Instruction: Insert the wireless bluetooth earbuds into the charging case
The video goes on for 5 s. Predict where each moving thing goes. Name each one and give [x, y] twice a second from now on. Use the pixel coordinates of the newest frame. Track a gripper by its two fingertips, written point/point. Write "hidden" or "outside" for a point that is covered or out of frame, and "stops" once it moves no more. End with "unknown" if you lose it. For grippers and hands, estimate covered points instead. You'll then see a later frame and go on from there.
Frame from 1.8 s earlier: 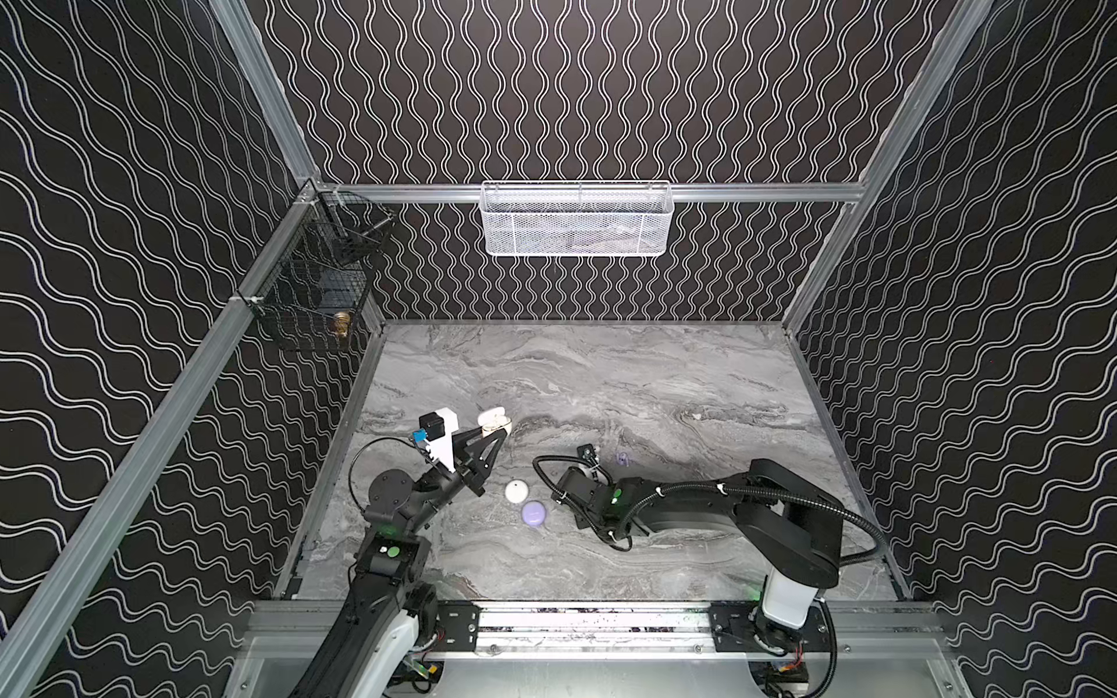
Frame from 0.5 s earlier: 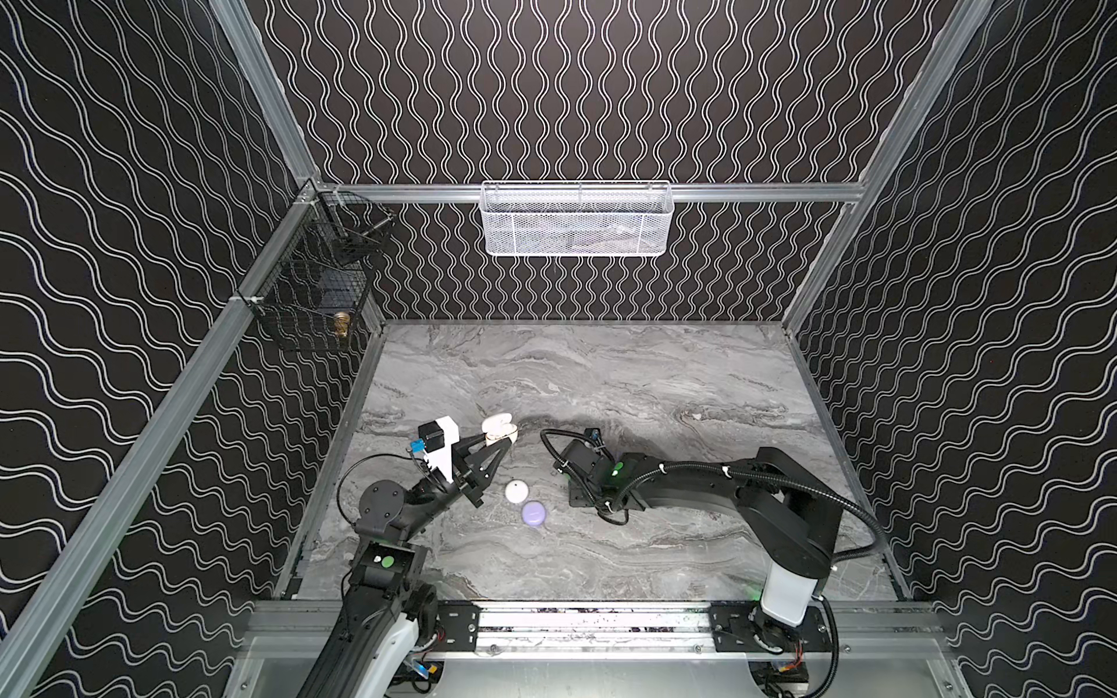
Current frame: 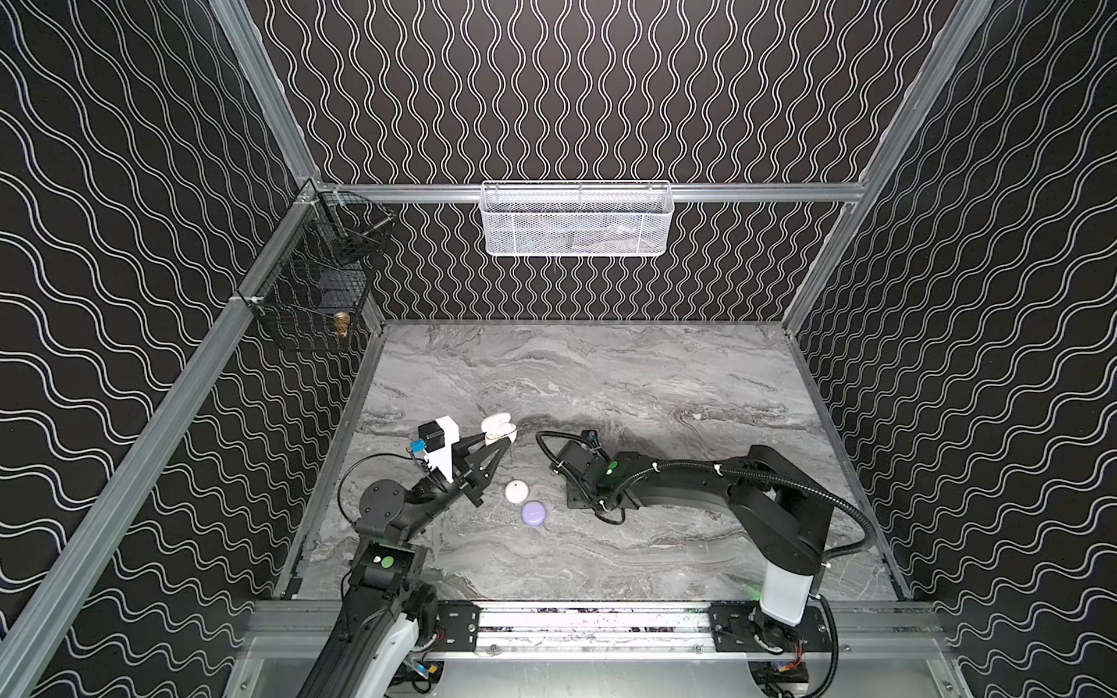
robot's right gripper: [574, 490]/[591, 489] [578, 492]/[589, 490] [575, 490]/[588, 488] [574, 490]/[588, 488] [579, 492]/[587, 490] [582, 488]/[589, 487] [581, 438]/[588, 437] [537, 452]/[544, 447] [501, 450]/[508, 445] [492, 440]/[499, 435] [492, 441]/[498, 437]

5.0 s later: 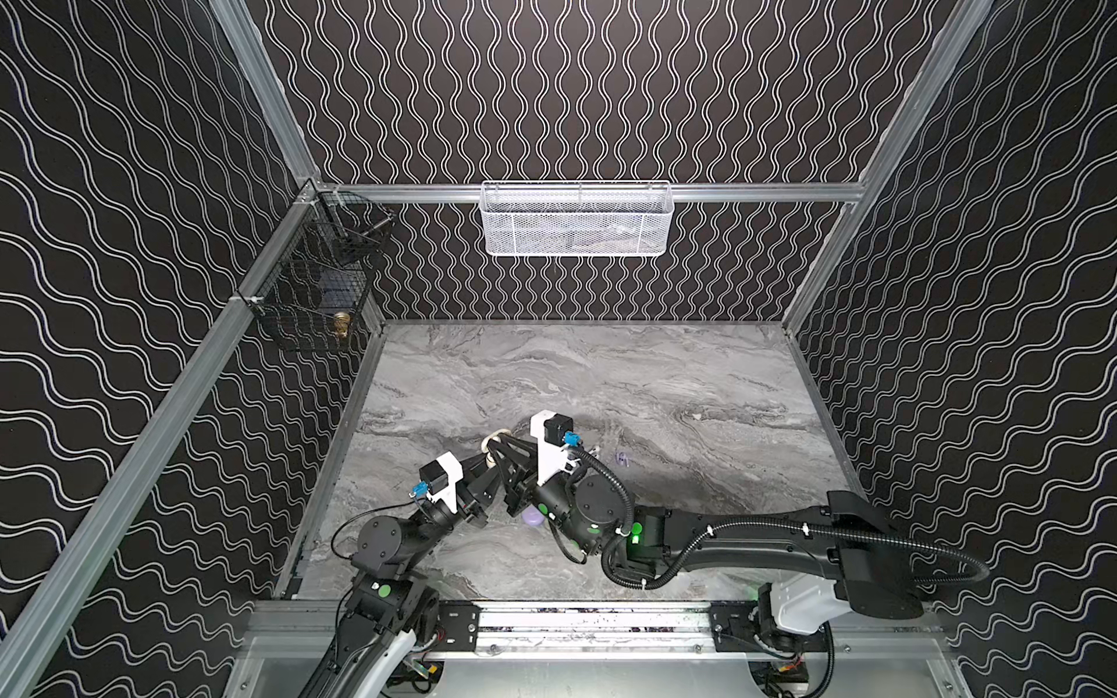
beige charging case: [497, 447] [496, 445] [496, 447] [497, 452] [497, 452] [497, 450] [503, 455] [510, 461] [527, 473] [529, 474] [529, 462]
robot's left gripper: [502, 450]/[509, 457] [502, 449]/[508, 456] [501, 451]/[507, 458] [503, 456]/[509, 463] [502, 457]/[509, 464] [502, 457]/[508, 464] [505, 458]/[512, 466] [513, 463]/[519, 472] [530, 475]/[533, 485] [533, 477]/[536, 488] [531, 456]/[535, 465]
robot's right gripper: [492, 441]/[498, 437] [492, 442]/[498, 439] [490, 445]/[496, 442] [497, 453]/[503, 451] [497, 458]/[503, 455] [489, 463]/[508, 453] [522, 461]/[541, 450] [526, 436]/[541, 426] [557, 426]/[572, 415] [531, 456]/[538, 440] [551, 432]/[560, 413]

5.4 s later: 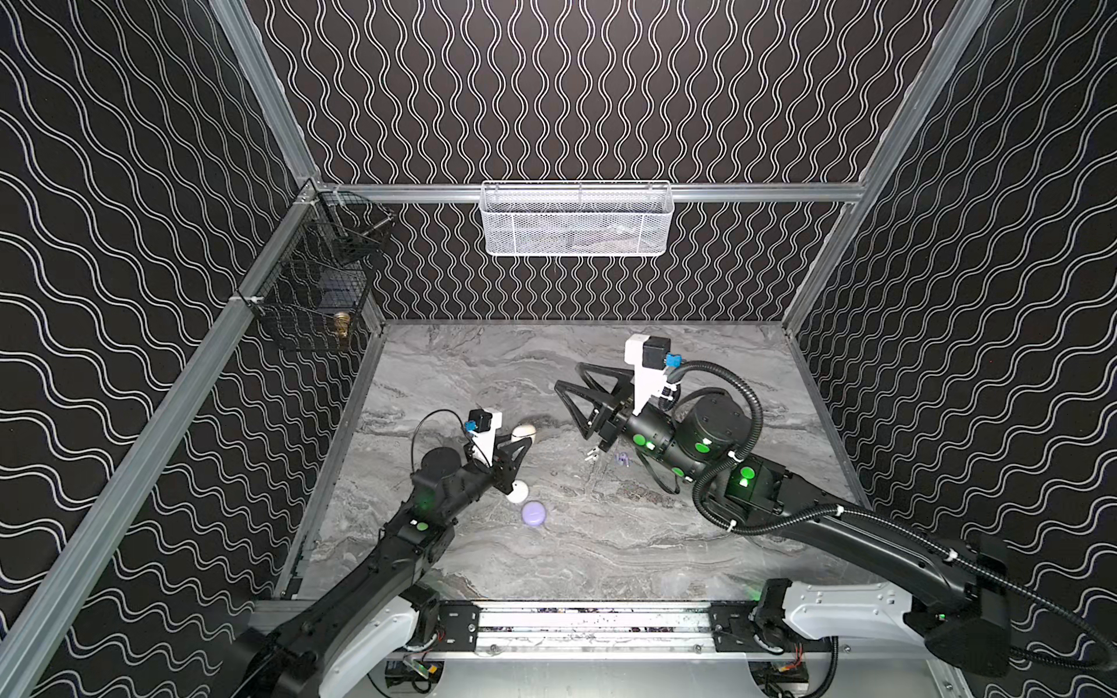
robot's left gripper: [523, 436]/[529, 439] [512, 440]/[518, 441] [512, 433]/[518, 432] [522, 423]/[527, 422] [506, 417]/[529, 413] [460, 415]/[493, 412] [444, 453]/[477, 448] stops
robot's right gripper: [559, 384]/[578, 366] [554, 372]/[571, 358] [583, 368]/[601, 357] [608, 390]/[631, 376] [588, 441]/[604, 410] [566, 461]/[578, 422] [528, 465]/[552, 433] [513, 472]/[543, 447] [506, 499]/[532, 462] [512, 505]/[536, 469] [538, 482]/[565, 453]

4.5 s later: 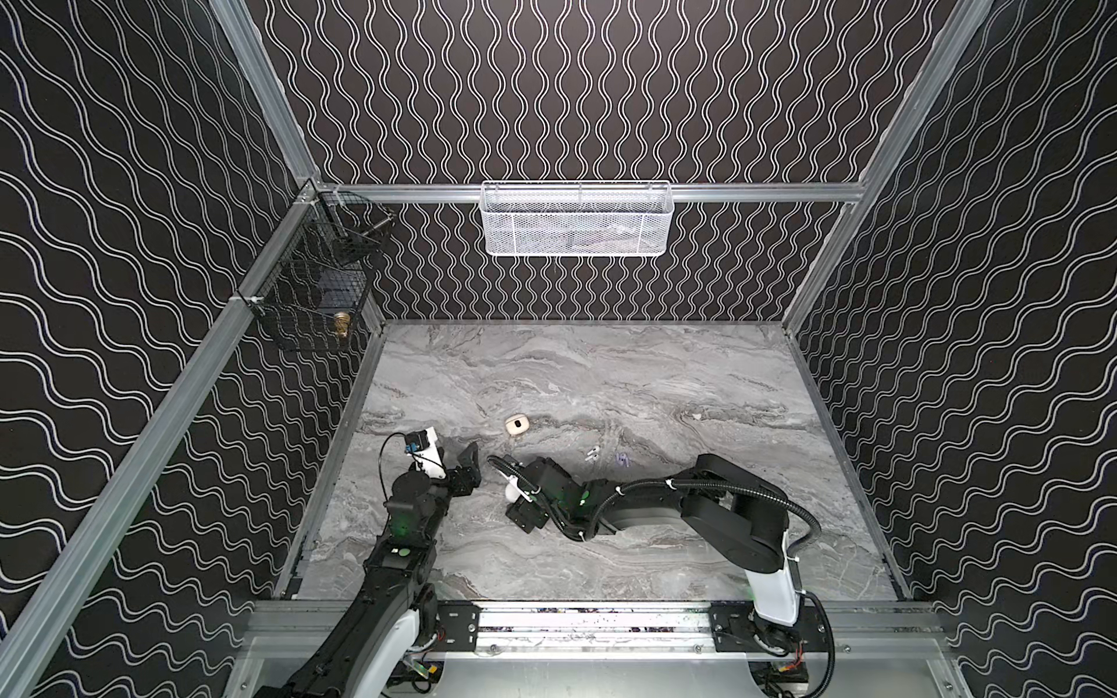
white round charging case: [517, 492] [520, 481] [522, 475] [522, 475] [522, 475] [521, 472] [520, 471] [521, 470] [539, 457] [565, 428] [568, 423]
robot's left gripper: [444, 449]/[474, 444] [444, 449]/[474, 445] [443, 449]/[474, 445] [443, 449]/[474, 445] [443, 449]/[474, 445] [443, 450]/[474, 445] [443, 449]/[474, 445] [442, 449]/[474, 445] [449, 417]/[481, 415] [500, 404]/[514, 414] [532, 421]/[541, 434]
robot's right gripper: [511, 505]/[536, 469] [538, 482]/[565, 453] [535, 495]/[559, 463] [529, 498]/[544, 470] [530, 486]/[541, 460] [520, 482]/[530, 457] [513, 488]/[527, 458] [515, 481]/[525, 461] [534, 467]/[544, 450] [560, 436]/[573, 414] [562, 433]/[575, 409]

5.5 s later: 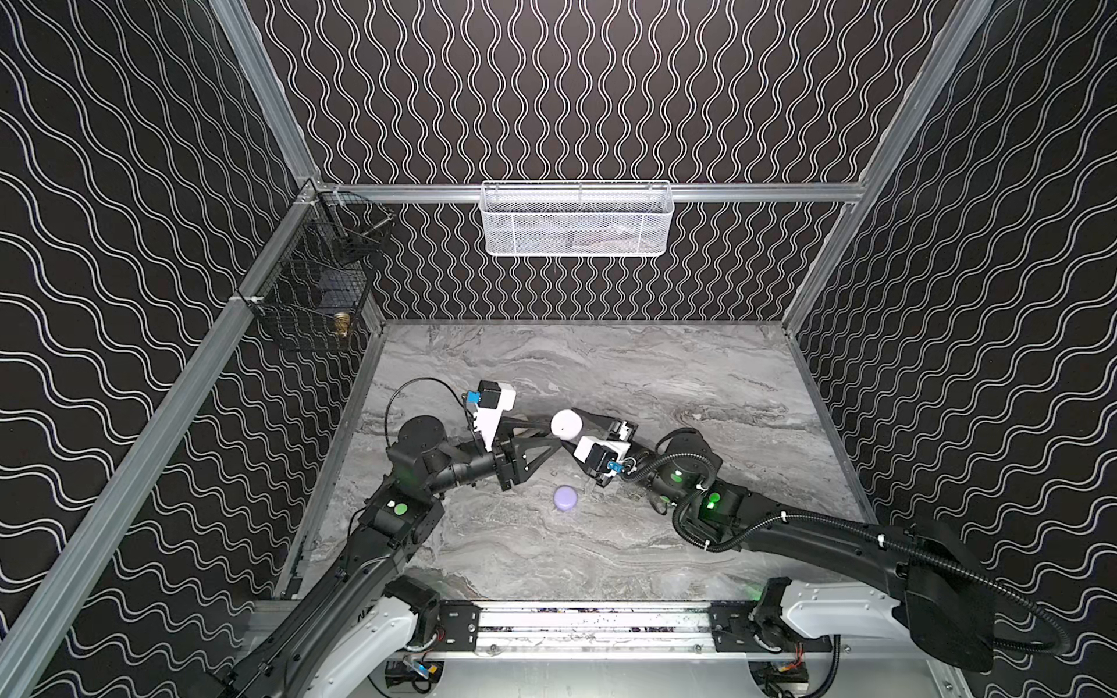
white round charging case: [565, 424] [562, 426] [559, 429] [557, 431] [557, 438] [552, 459] [560, 463] [561, 461] [553, 456] [529, 437] [532, 442]
robot's left gripper: [550, 428]/[559, 441] [554, 432]/[562, 444] [556, 433]/[562, 441] [557, 432]/[564, 441] [559, 435]/[562, 440] [552, 458]/[555, 465] [562, 463]/[564, 471] [561, 463]/[564, 471] [556, 464]/[559, 472] [529, 443]/[534, 450] [534, 450]/[538, 457]
robot's right gripper: [560, 436]/[571, 412] [556, 443]/[567, 418] [552, 443]/[562, 418] [552, 444]/[562, 419] [551, 454]/[567, 414] [574, 481]/[595, 435] [566, 468]/[587, 427] [566, 442]/[591, 408] [586, 417]/[615, 390] [601, 394]/[625, 389] [600, 450]/[621, 448]

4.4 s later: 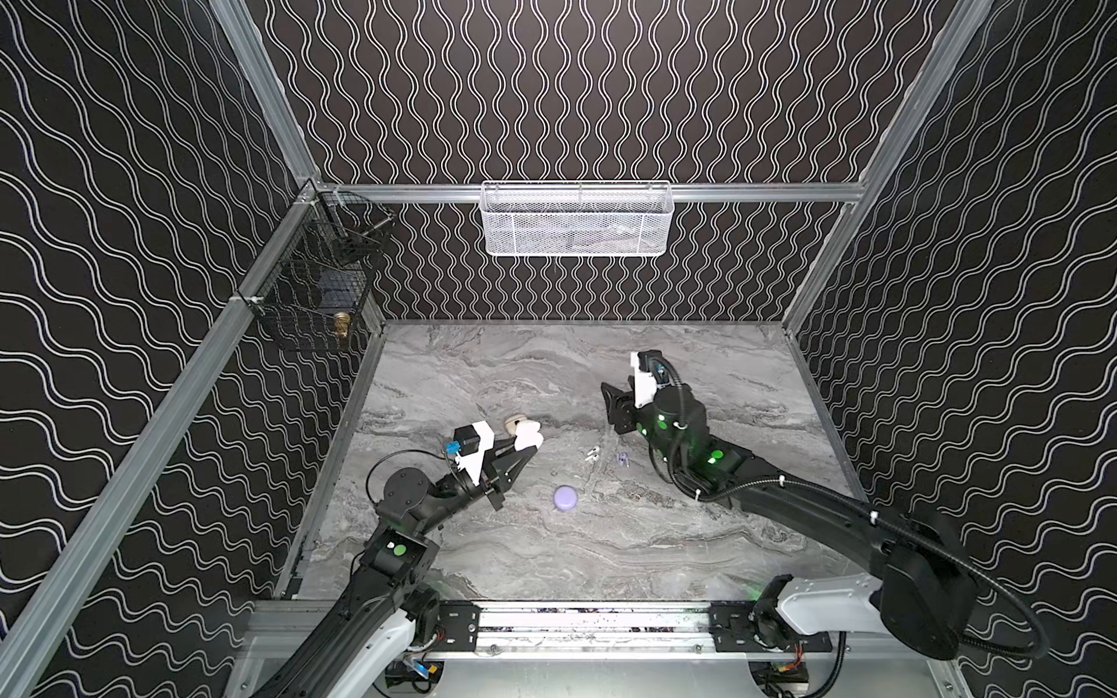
robot's right gripper: [603, 383]/[628, 376] [603, 448]/[625, 446] [588, 453]/[607, 449] [579, 457]/[605, 451] [591, 461]/[617, 453] [583, 454]/[611, 447] [588, 454]/[612, 449] [603, 458]/[624, 452] [602, 454]/[620, 451] stops

